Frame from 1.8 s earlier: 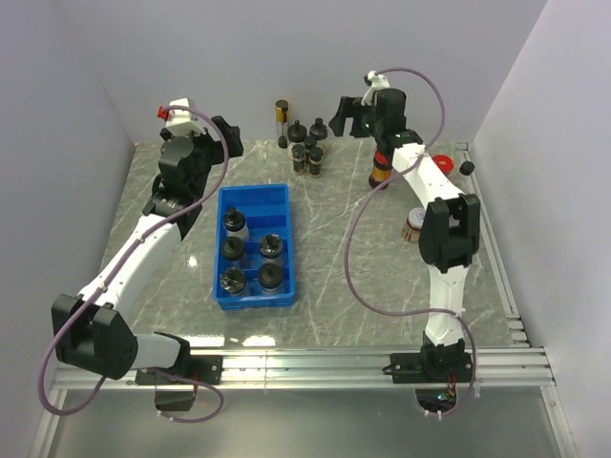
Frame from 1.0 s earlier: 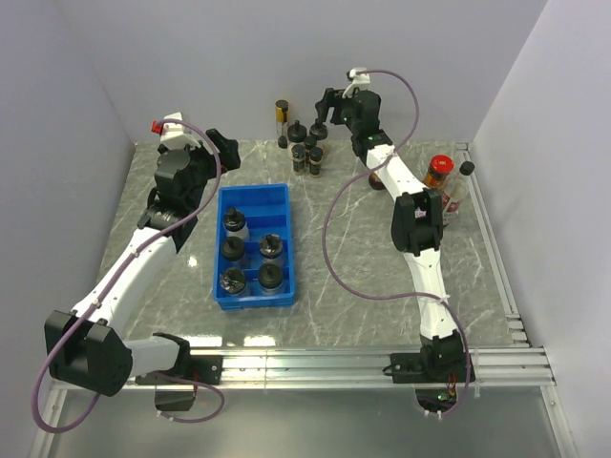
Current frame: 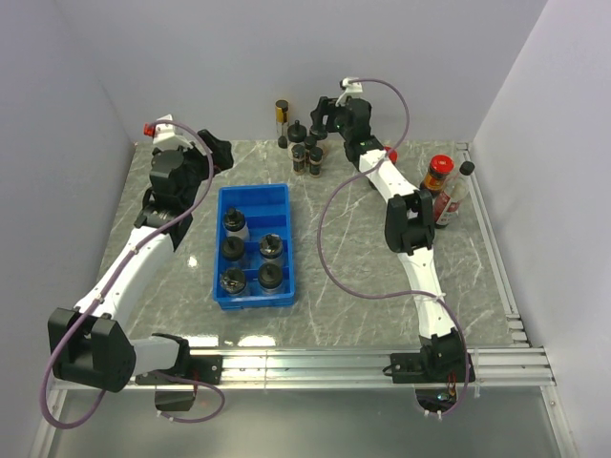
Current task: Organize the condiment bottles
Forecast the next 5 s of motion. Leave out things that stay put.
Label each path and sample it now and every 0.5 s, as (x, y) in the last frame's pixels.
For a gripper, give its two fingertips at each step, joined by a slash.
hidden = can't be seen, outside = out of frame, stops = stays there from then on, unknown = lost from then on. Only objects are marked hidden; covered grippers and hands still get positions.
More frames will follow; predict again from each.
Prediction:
robot's left gripper: (198, 154)/(228, 143) (193, 156)/(221, 143) (192, 156)/(219, 142) (190, 157)/(216, 142) (189, 157)/(215, 142) (192, 158)/(217, 143) (196, 159)/(220, 144) (200, 159)/(224, 144) (201, 159)/(225, 144) (213, 153)/(235, 140) (245, 122)/(269, 118)
robot's right gripper: (310, 114)/(331, 113) (310, 117)/(331, 120) (311, 120)/(330, 125) (313, 120)/(328, 125) (319, 121)/(326, 124) (323, 122)/(326, 123) (320, 125)/(336, 129) (315, 119)/(330, 124) (322, 126)/(324, 127) (338, 137)/(338, 137) (342, 133)/(356, 135)

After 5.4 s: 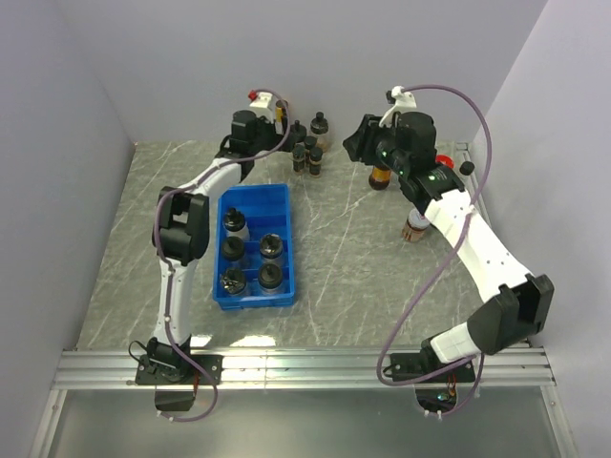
black-capped shaker of white powder: (297, 138) (297, 138) (297, 139) (296, 141) (295, 143) (290, 145) (280, 146) (269, 152) (269, 177) (272, 208) (275, 215)
robot's left gripper: (274, 133)/(298, 137) (284, 128)/(307, 130) (290, 120)/(311, 121) (291, 123)/(306, 124) (295, 123)/(298, 123) (287, 132)/(290, 133) (275, 136)/(278, 136) (267, 126)/(270, 126) (265, 148)/(269, 149) (270, 185)/(274, 185) (273, 191)/(276, 192)
robot's right gripper: (345, 141)/(360, 141) (352, 165)/(366, 166) (355, 167)/(369, 168) (356, 167)/(370, 167) (357, 168)/(370, 168) (357, 175)/(370, 175) (354, 175)/(366, 176) (353, 174)/(365, 175) (351, 176)/(362, 177) stops

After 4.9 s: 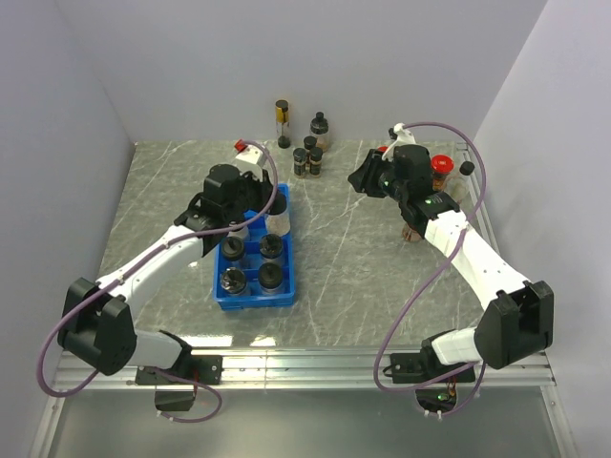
black-capped shaker of white powder: (277, 214) (267, 221) (270, 220) (273, 218) (273, 219) (270, 220) (265, 222) (264, 220) (266, 222) (269, 225) (272, 226)
robot's left gripper: (275, 190)/(278, 191) (267, 199)/(270, 200) (271, 193)/(275, 194) (271, 194)/(276, 195) (271, 198)/(273, 198) (269, 199)/(270, 200) (262, 203)/(264, 203) (264, 201)/(265, 201) (265, 205)/(266, 205) (267, 211)/(269, 211) (259, 205)/(277, 207)

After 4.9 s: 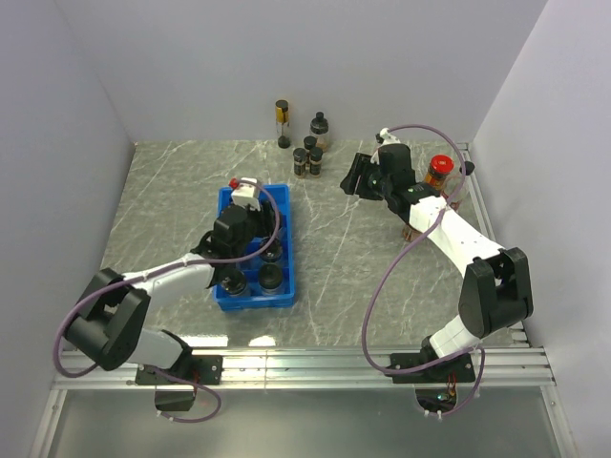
red-lidded sauce jar: hidden (382, 169) (382, 169) (382, 169) (382, 169) (382, 171) (361, 179) (323, 170) (289, 159) (269, 177) (275, 189)
robot's left gripper: (261, 210)/(278, 212) (251, 155)/(279, 156) (237, 144)/(263, 142) (233, 150)/(260, 147) (226, 154)/(253, 150) (210, 163)/(235, 155) (207, 164)/(232, 156) (203, 165)/(228, 157) (194, 170)/(219, 161) (186, 174)/(211, 164) (184, 175)/(208, 165)
robot's right gripper: (342, 184)/(359, 187) (343, 155)/(363, 160) (371, 150)/(393, 157) (379, 147)/(401, 152) (376, 156)/(398, 161) (374, 157)/(395, 162) (354, 167)/(375, 170) (316, 164)/(337, 166) (286, 142)/(305, 145) (264, 161)/(284, 161) (267, 176)/(289, 173)

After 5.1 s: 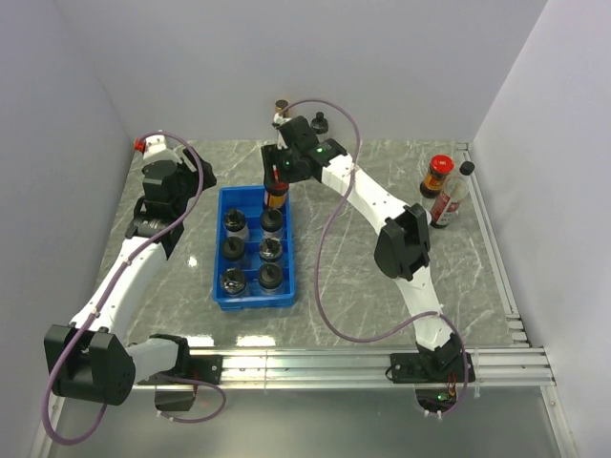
tall glass bottle with red label: (453, 196) (453, 196) (453, 196) (453, 196) (453, 196) (453, 196) (453, 196) (453, 196) (452, 195) (445, 192) (387, 173)
robot's left gripper: (184, 175)/(208, 165) (184, 175)/(208, 165) (184, 175)/(208, 165) (188, 176)/(212, 166) (199, 173)/(221, 163) (209, 172)/(230, 163) (213, 170)/(234, 161) stops
robot's right gripper: (266, 183)/(287, 179) (265, 192)/(285, 186) (259, 187)/(286, 179) (348, 133)/(380, 136) (402, 120)/(435, 128) (468, 134)/(500, 152) (453, 149)/(482, 166) (451, 164)/(474, 178) (457, 169)/(470, 177) (457, 169)/(468, 174) (397, 149)/(407, 152)

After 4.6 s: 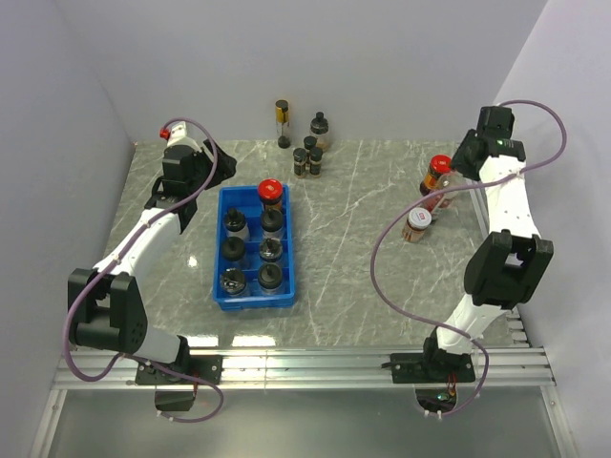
tall glass bottle with red label: (444, 192) (374, 169) (356, 160) (350, 157) stops
red-lidded sauce jar: (436, 177) (436, 177) (436, 177) (436, 177) (436, 177) (436, 177) (436, 177) (436, 177) (417, 179) (365, 193) (337, 216)
robot's left gripper: (214, 170)/(234, 161) (213, 170)/(234, 161) (205, 167)/(226, 158) (203, 170)/(225, 161) (203, 170)/(225, 161) (203, 170)/(225, 160) (205, 170)/(226, 161) (204, 173)/(225, 164) (203, 176)/(225, 166) (207, 174)/(228, 165) (225, 154)/(246, 152)
robot's right gripper: (452, 168)/(463, 173) (382, 144)/(393, 147) (360, 135)/(371, 136) (350, 124)/(374, 126) (350, 110)/(379, 114) (439, 114)/(467, 133) (432, 150)/(457, 166) (429, 165)/(449, 178) (419, 167)/(439, 177) (361, 186)/(382, 189) (328, 207)/(350, 205)

